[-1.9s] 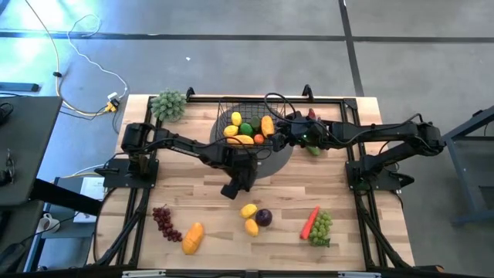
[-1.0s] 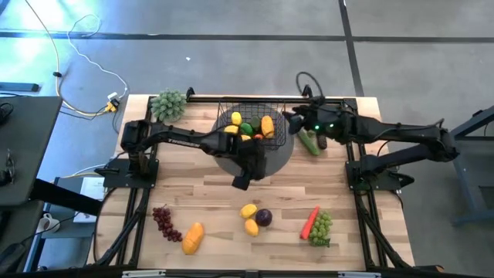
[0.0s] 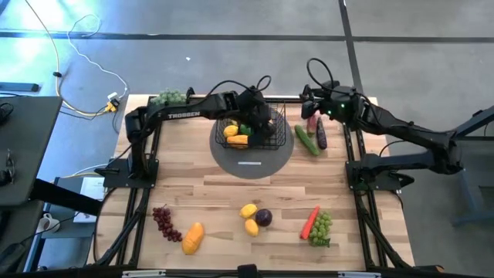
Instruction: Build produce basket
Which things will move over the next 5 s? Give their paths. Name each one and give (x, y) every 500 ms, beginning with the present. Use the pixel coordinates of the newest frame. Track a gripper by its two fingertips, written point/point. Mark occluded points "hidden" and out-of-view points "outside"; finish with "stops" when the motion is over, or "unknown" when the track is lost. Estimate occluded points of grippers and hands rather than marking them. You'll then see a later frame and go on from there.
robot's left gripper: (269, 125)/(269, 132) (267, 129)/(268, 136) (268, 125)/(269, 136) (264, 120)/(266, 131) (258, 122)/(259, 134) (246, 130)/(246, 143) (229, 138)/(228, 153) (216, 147)/(216, 162) (224, 161)/(227, 175) (221, 167)/(225, 181) (219, 170)/(224, 183)
robot's right gripper: (300, 95)/(311, 90) (308, 88)/(319, 84) (311, 88)/(322, 84) (308, 90)/(318, 86) (297, 101)/(306, 97) (288, 119)/(296, 114) (277, 154)/(285, 143) (267, 184)/(272, 169) (267, 212)/(268, 192) (266, 225)/(263, 205) (264, 227)/(262, 207)

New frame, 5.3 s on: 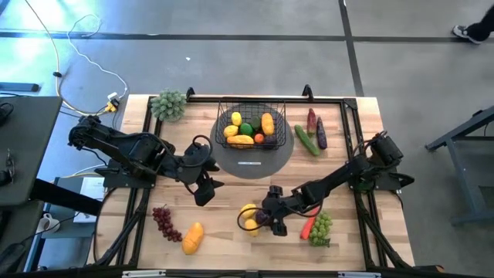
purple plum: (263, 218) (263, 218) (268, 212) (271, 188) (273, 152) (274, 124) (273, 127) (273, 129) stops
robot's left gripper: (219, 170)/(224, 183) (217, 163)/(221, 176) (219, 154)/(222, 168) (220, 145)/(224, 159) (221, 140)/(224, 154) (220, 140)/(225, 153) (222, 142)/(227, 155) (227, 140)/(234, 156) (231, 141)/(238, 159) (231, 145)/(239, 162) (231, 156)/(239, 172)
robot's right gripper: (263, 225)/(262, 207) (264, 223)/(264, 213) (270, 218)/(272, 209) (268, 192)/(273, 184) (270, 151)/(276, 144) (271, 124)/(278, 116) (270, 130)/(274, 121) (271, 132)/(276, 123) (270, 134)/(277, 123) (271, 132)/(278, 121) (275, 125)/(284, 116)

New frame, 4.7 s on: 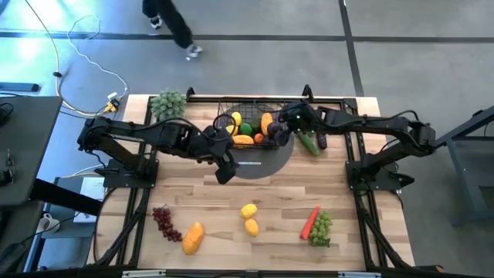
yellow lemon: (249, 211) (249, 211) (249, 211) (249, 211) hidden hidden hidden hidden hidden (252, 153) (245, 124)
robot's left gripper: (231, 149)/(239, 165) (233, 166)/(241, 183) (239, 188)/(244, 206) (241, 194)/(246, 213) (246, 196)/(251, 214) (246, 199)/(250, 217) (246, 196)/(250, 213) (247, 198)/(249, 206) (249, 189)/(251, 197) (249, 158)/(252, 165) (242, 122)/(245, 129)
robot's right gripper: (272, 129)/(280, 118) (276, 127)/(286, 117) (276, 134)/(286, 125) (277, 141)/(286, 131) (277, 143)/(287, 133) (278, 143)/(288, 133) (279, 144)/(288, 134) (279, 144)/(288, 134) (279, 139)/(289, 129) (277, 124)/(287, 114) (277, 120)/(287, 110)

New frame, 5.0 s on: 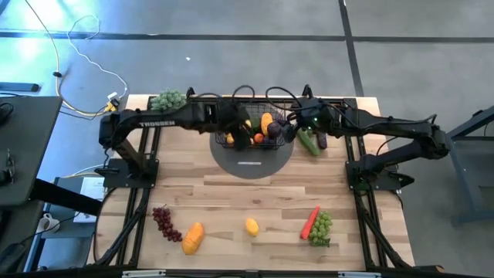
yellow lemon: (245, 124) (240, 116) (234, 107) (235, 117) (231, 119) stops
robot's left gripper: (242, 122)/(245, 129) (231, 99)/(235, 105) (230, 107)/(234, 113) (231, 113)/(234, 121) (229, 109)/(234, 119) (231, 103)/(235, 114) (227, 111)/(229, 124) (222, 129)/(223, 143) (221, 150)/(222, 163) (222, 160)/(224, 174) (222, 162)/(224, 176)
robot's right gripper: (277, 120)/(287, 110) (278, 119)/(290, 111) (281, 120)/(292, 114) (282, 120)/(294, 115) (277, 127)/(288, 120) (271, 150)/(281, 142) (282, 175)/(294, 171) (294, 192)/(308, 189) (305, 210)/(320, 207) (316, 223)/(331, 221) (317, 226)/(333, 225)

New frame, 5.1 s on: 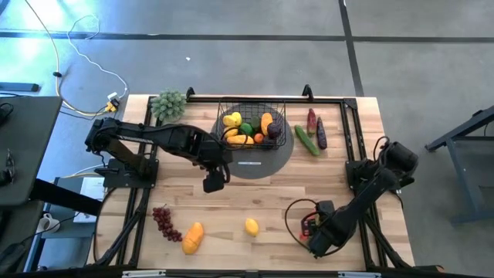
green grape bunch: (320, 229) (320, 229) (319, 217) (312, 195) (297, 157) (280, 126) (271, 113) stops
robot's left gripper: (222, 162)/(224, 176) (221, 164)/(221, 178) (222, 159)/(221, 173) (223, 145)/(222, 159) (228, 135)/(229, 148) (233, 133)/(234, 146) (231, 127)/(235, 140) (232, 136)/(236, 148) (233, 140)/(237, 153) (232, 142)/(238, 159) (232, 146)/(239, 162)
robot's right gripper: (315, 228)/(331, 227) (320, 230)/(326, 230) (326, 224)/(326, 224) (312, 192)/(313, 192) (301, 157)/(302, 157) (281, 132)/(282, 132) (274, 110)/(275, 110) (271, 109)/(271, 108) (269, 112)/(270, 108) (273, 113)/(275, 102) (276, 108)/(281, 98)

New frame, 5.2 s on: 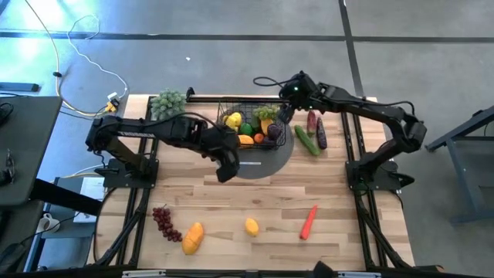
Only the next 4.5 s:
golden yellow lemon: (252, 227) (252, 227) (252, 227) (252, 227) (252, 227) (252, 227) (252, 227) (252, 227) (255, 220) (262, 202)
robot's left gripper: (234, 150)/(239, 168) (242, 161)/(237, 182) (249, 184)/(237, 202) (250, 206)/(234, 220) (254, 220)/(239, 232) (258, 225)/(243, 237) (259, 225)/(245, 236) (258, 225)/(249, 232) (258, 218)/(251, 226) (266, 193)/(262, 202)
robot's right gripper: (279, 106)/(286, 97) (283, 108)/(292, 103) (282, 113)/(291, 110) (283, 115)/(293, 111) (287, 118)/(297, 115) (289, 124)/(299, 120) (288, 127)/(298, 124) (288, 128)/(298, 124) (290, 124)/(300, 120) (292, 113)/(302, 109)

